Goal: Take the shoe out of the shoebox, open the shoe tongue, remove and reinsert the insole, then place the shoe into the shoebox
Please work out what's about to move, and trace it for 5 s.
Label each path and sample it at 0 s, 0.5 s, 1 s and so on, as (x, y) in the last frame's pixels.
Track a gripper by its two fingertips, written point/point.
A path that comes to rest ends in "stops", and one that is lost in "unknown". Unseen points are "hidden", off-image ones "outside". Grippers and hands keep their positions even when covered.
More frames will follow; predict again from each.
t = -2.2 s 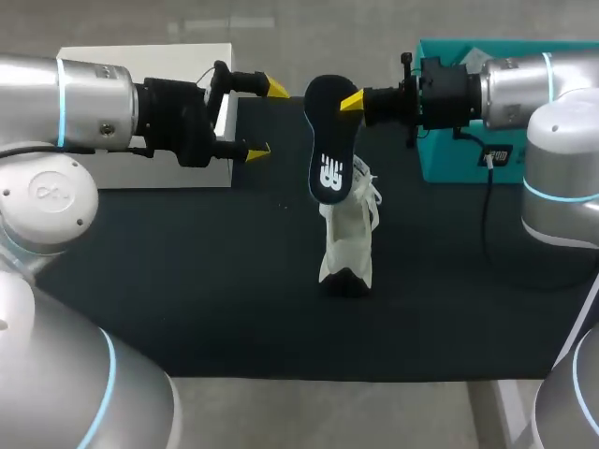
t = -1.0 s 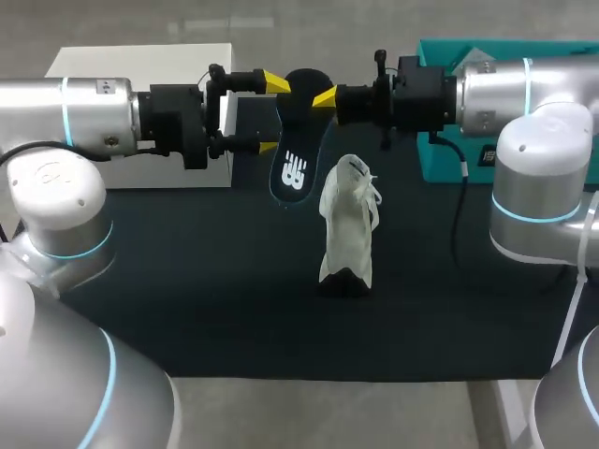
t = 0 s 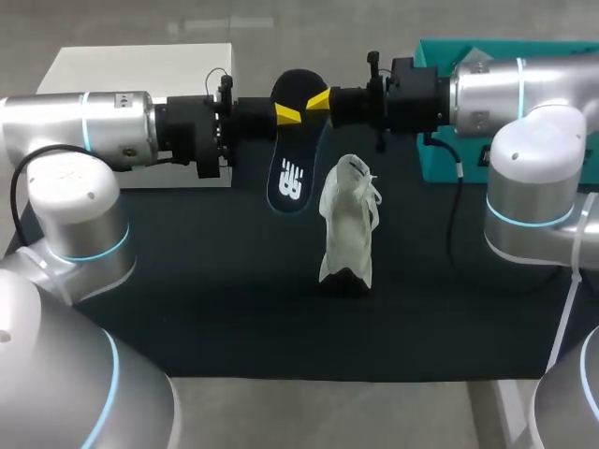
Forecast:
black insole: (297, 140) (300, 141) (306, 141) (317, 151) (327, 163) (332, 169) (337, 174) (338, 188) (338, 207) (337, 224) (342, 227)
robot's left gripper: (300, 121)/(300, 122) (302, 124)/(302, 126) (304, 120)/(304, 122) (318, 126)/(318, 128) (327, 144)/(327, 146) (329, 157)/(329, 159) (338, 159)/(338, 161) (338, 159)/(338, 161) (332, 207)/(332, 209) (337, 212)/(337, 213) (338, 220)/(338, 222)
robot's right gripper: (307, 106)/(307, 109) (336, 87)/(343, 115) (346, 77)/(361, 124) (359, 97)/(380, 139) (417, 126)/(440, 161) (473, 132)/(495, 164) (476, 124)/(501, 154) stops

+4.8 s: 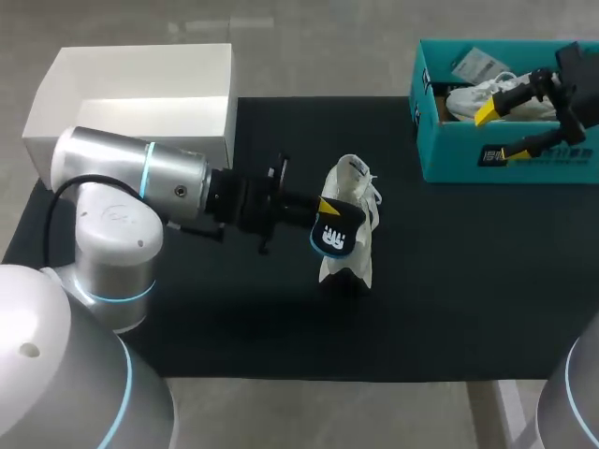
black insole: (338, 226) (347, 229) (348, 228) (347, 230) (347, 233) (352, 229) (353, 224) (354, 226) (353, 224) stops
robot's left gripper: (337, 215)/(337, 217) (347, 221)/(347, 222) (351, 221)/(351, 222) (349, 225)/(349, 226) (347, 230)/(347, 232) (349, 224)/(349, 225) (349, 221)/(348, 223) (351, 216)/(349, 225) (354, 212)/(347, 234) (346, 221)/(346, 222) (342, 220)/(342, 220)

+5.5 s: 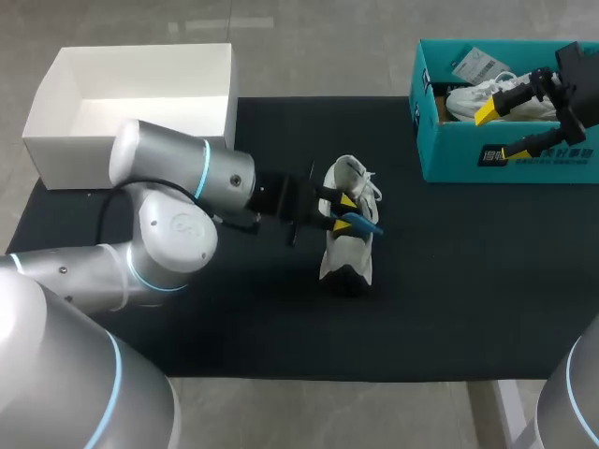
robot's left gripper: (353, 211)/(350, 222) (350, 217)/(346, 230) (346, 223)/(346, 223) (342, 219)/(342, 219) (339, 219)/(339, 219) (347, 214)/(342, 224) (351, 227)/(350, 230) (350, 229)/(349, 230) (354, 220)/(348, 230) (347, 221)/(339, 235) (346, 235)/(346, 235)

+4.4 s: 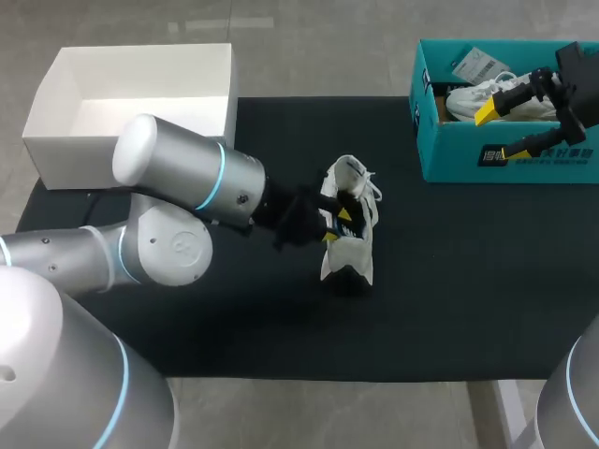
robot's left gripper: (349, 218)/(338, 234) (345, 235)/(345, 235) (350, 216)/(339, 232) (347, 232)/(347, 232) (340, 223)/(340, 223) (335, 228)/(335, 228) (343, 228)/(343, 228) (344, 228)/(344, 228) (342, 243)/(342, 243) (349, 233)/(349, 233) (339, 248)/(339, 248)

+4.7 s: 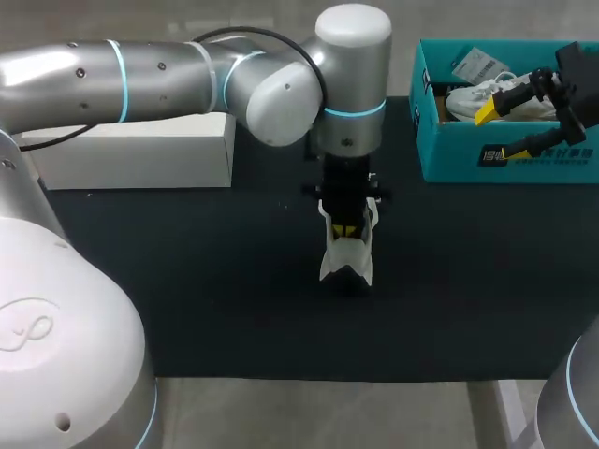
robot's left gripper: (345, 234)/(345, 234) (351, 251)/(351, 251) (354, 248)/(354, 248) (343, 254)/(343, 254) (353, 237)/(353, 237) (342, 246)/(342, 246) (350, 228)/(350, 228) (352, 217)/(352, 217) (359, 206)/(335, 207) (370, 204)/(325, 205) (374, 194)/(329, 196)

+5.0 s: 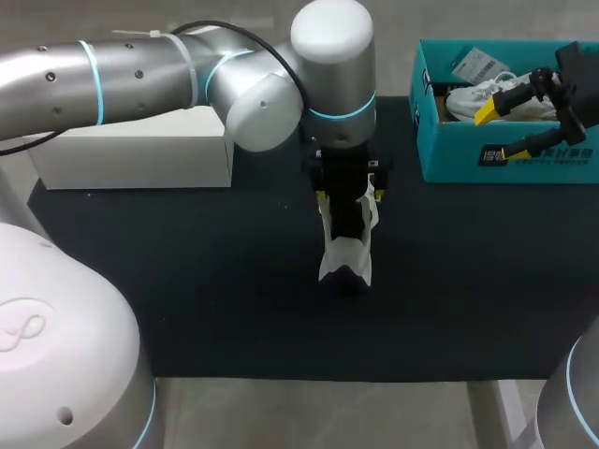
robot's left gripper: (374, 194)/(329, 196) (371, 151)/(331, 157) (360, 163)/(355, 163) (343, 180)/(343, 180) (344, 188)/(344, 188) (341, 208)/(341, 208) (351, 186)/(351, 186) (345, 189)/(345, 189) (346, 192)/(346, 192) (345, 200)/(347, 214) (346, 218)/(342, 250)

